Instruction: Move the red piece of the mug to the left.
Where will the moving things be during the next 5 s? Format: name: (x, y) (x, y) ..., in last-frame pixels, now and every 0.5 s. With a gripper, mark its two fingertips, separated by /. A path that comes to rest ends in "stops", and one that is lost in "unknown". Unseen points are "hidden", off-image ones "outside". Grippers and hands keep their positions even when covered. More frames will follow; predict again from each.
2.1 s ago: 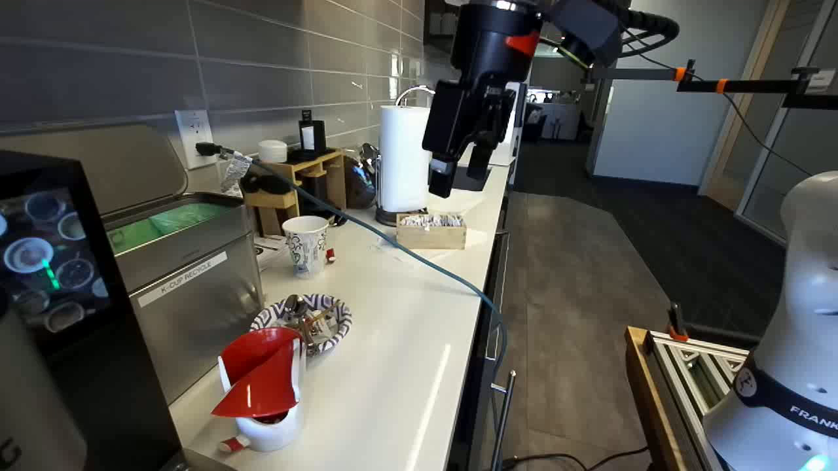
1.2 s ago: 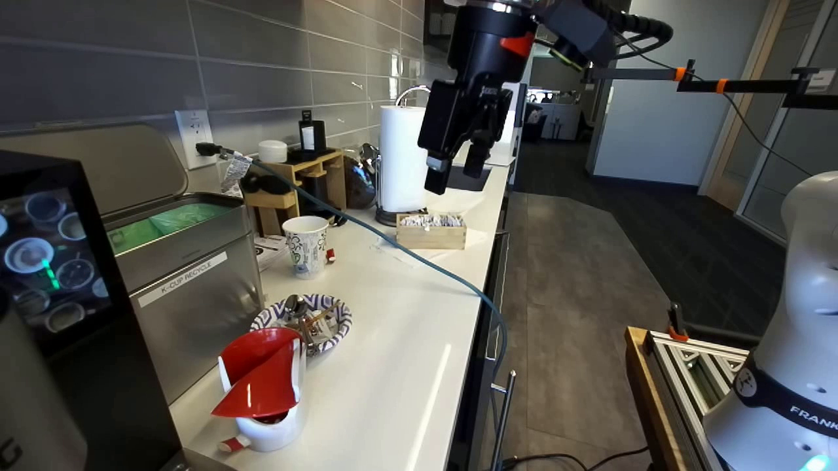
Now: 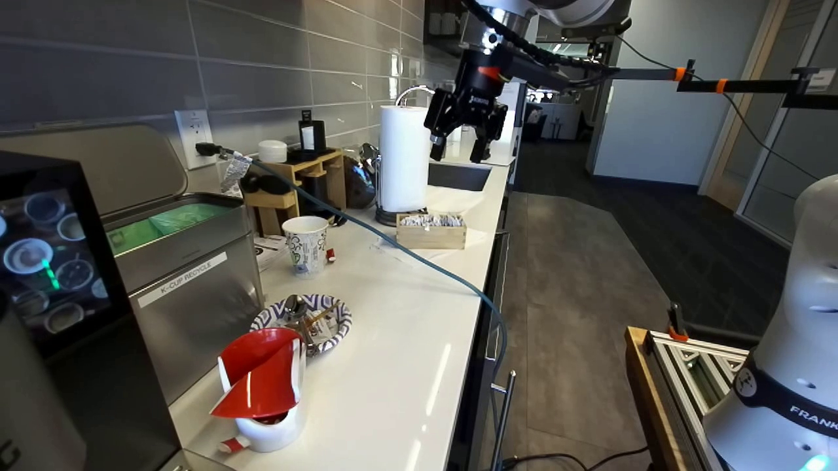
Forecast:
gripper: (473, 162)/(437, 160) (469, 162)/(433, 159) (432, 160)/(397, 157) (404, 174)/(367, 175) (395, 175)/(358, 177) (386, 204)/(345, 202) (372, 218)/(335, 213) (367, 226)/(331, 221) (346, 231)/(312, 221) (351, 248)/(317, 238) (348, 257)/(320, 250)

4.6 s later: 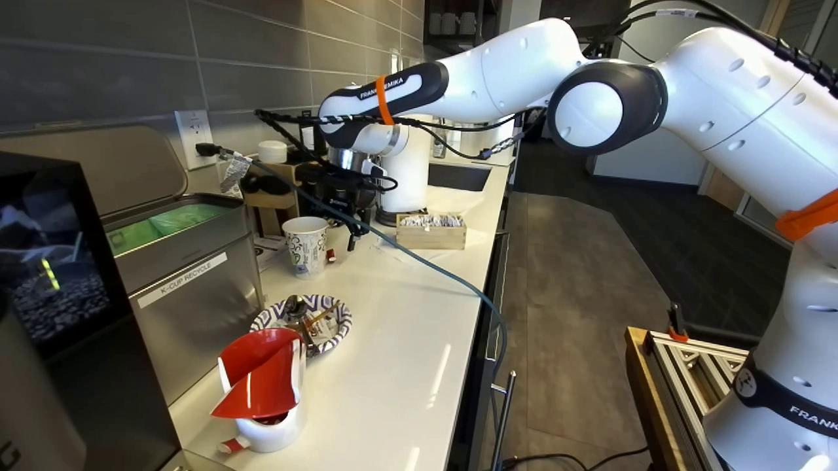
small red and white mug handle piece: (330, 255) hidden hidden hidden hidden (355, 196) (344, 182) (328, 169) (316, 170) (289, 191) (250, 224)
gripper: (351, 250)/(318, 240) (347, 259)/(321, 252) (338, 262)/(327, 260) (336, 254)/(332, 253) (345, 233)/(342, 231) (360, 213)/(356, 212) (357, 187)/(353, 185) (331, 181)/(326, 178) (334, 181)/(329, 179) (299, 200)/(292, 197) (243, 239)/(234, 236)

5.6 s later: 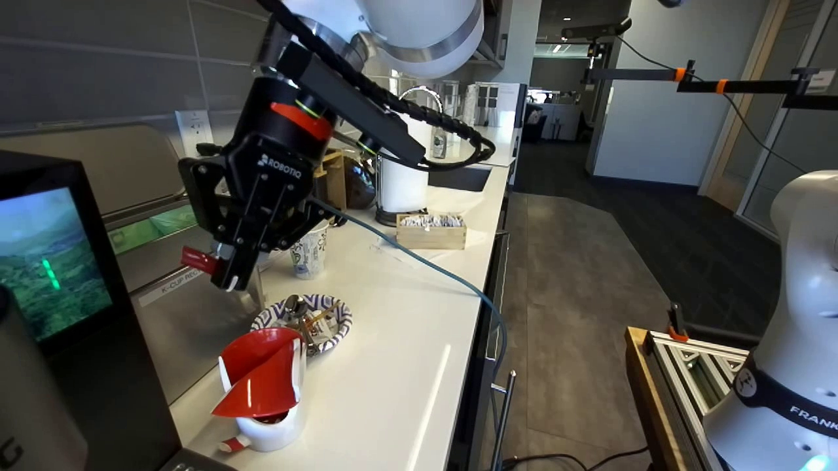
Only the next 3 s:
small red and white mug handle piece: (204, 263) (229, 295) (251, 324) (256, 330) (264, 336) (268, 352) (308, 427)
gripper: (236, 285)/(226, 284) (269, 328)/(259, 330) (283, 339)/(274, 341) (285, 341)/(276, 343) (292, 347)/(284, 349) (294, 344)/(283, 347) (310, 333)/(258, 345)

